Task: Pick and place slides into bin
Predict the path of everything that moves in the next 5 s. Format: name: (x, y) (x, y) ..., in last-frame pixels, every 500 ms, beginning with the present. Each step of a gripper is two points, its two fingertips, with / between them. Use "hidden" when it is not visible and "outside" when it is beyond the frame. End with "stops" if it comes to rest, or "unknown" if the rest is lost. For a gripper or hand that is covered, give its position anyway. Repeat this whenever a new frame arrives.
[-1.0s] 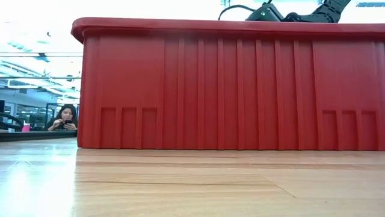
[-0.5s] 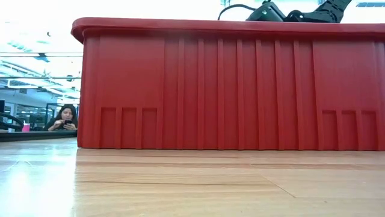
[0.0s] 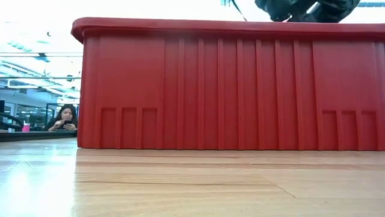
right gripper: (256, 65)/(269, 69) (253, 35)/(265, 39) outside outside outside outside outside outside outside outside outside

